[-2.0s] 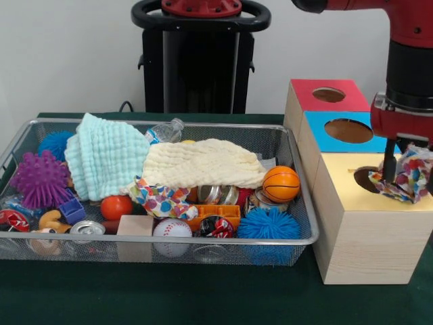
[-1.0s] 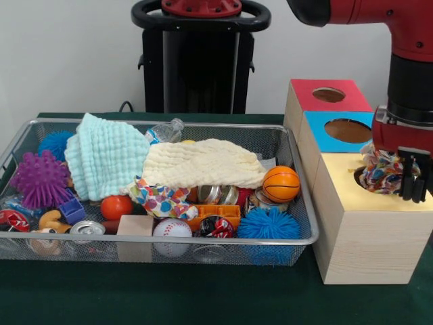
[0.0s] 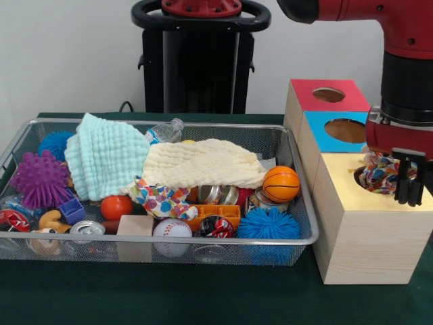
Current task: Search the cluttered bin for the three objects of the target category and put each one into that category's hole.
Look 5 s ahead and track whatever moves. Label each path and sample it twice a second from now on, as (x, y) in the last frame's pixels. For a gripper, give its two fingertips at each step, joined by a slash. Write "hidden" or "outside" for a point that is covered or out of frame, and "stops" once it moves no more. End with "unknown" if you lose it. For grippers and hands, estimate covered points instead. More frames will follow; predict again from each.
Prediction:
crumpled polka-dot paper: (390, 169) (389, 167) (391, 161) stops
gripper: (403, 200)/(403, 200) (405, 193)/(405, 193) (413, 162)/(413, 162) (428, 142)/(428, 142) (427, 143)/(427, 143) (427, 138)/(427, 138) outside outside (378, 87)/(378, 87) (360, 106)/(360, 106) (358, 125)/(358, 125)

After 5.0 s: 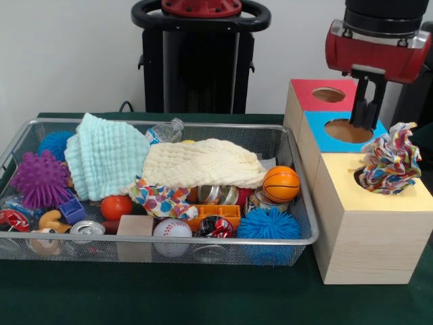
crumpled polka-dot paper: (392, 160) (392, 160) (392, 160) (392, 160) (392, 160) (392, 160) (392, 160) (391, 161) (388, 163) stops
gripper: (358, 125)/(358, 125) (354, 129)/(354, 129) (364, 119)/(364, 119) (374, 76)/(374, 76) (390, 72)/(390, 72) (396, 100)/(396, 100) (399, 117)/(399, 117) (405, 139)/(405, 139) (405, 168)/(405, 168) (410, 189)/(410, 189) (419, 176)/(419, 176)

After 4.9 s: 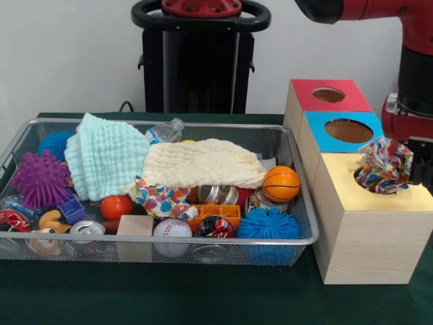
gripper: (418, 180)/(418, 180) (429, 138)/(429, 138) outside (393, 136)/(393, 136) (346, 148)/(346, 148) (371, 148)/(371, 148) (386, 141)/(386, 141) (368, 146)/(368, 146) (362, 149)/(362, 149) (375, 140)/(375, 140) (391, 121)/(391, 121)

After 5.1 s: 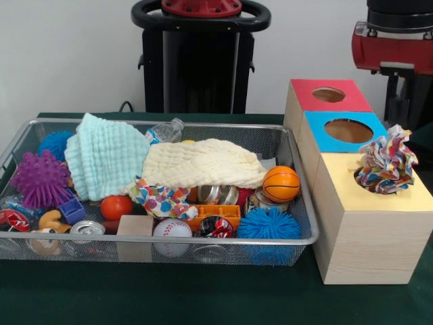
crumpled polka-dot paper: (388, 162) (388, 165) (387, 166) (387, 165) (385, 165) (383, 169) (379, 164) stops
gripper: (392, 122)/(392, 122) (391, 140)/(391, 140) (391, 149)/(391, 149) (398, 155)/(398, 155) (396, 181)/(396, 181) (390, 191)/(390, 191) (400, 178)/(400, 178) (407, 173)/(407, 173) (405, 180)/(405, 180) (403, 165)/(403, 165) (409, 132)/(409, 132)

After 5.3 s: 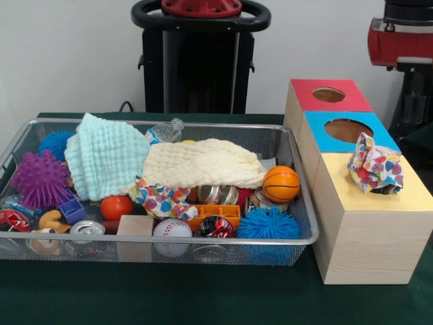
crumpled polka-dot paper: (375, 165) (375, 165) (375, 165) (375, 165) (375, 165) (373, 168) (370, 172) (374, 189) (375, 199) (375, 199) (375, 192)
gripper: (409, 121)/(409, 121) (377, 114)/(377, 114) (354, 119)/(354, 119) (372, 136)/(372, 136) (383, 146)/(383, 146) (373, 166)/(373, 166) (367, 181)/(367, 181) (381, 194)/(381, 194) (374, 223)/(374, 223) (371, 220)/(371, 220) (371, 182)/(371, 182)

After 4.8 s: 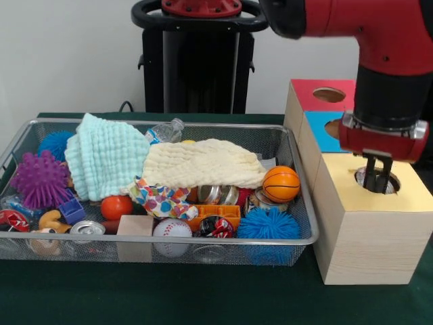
gripper: (369, 193)/(369, 193) (401, 120)/(401, 120) (397, 87)/(397, 87) (294, 88)/(294, 88) (221, 95)/(221, 95) (216, 110)/(216, 110) (212, 142)/(212, 142) (198, 166)/(198, 166) (195, 173)/(192, 173) (222, 176)/(192, 174) (221, 178)/(190, 177)

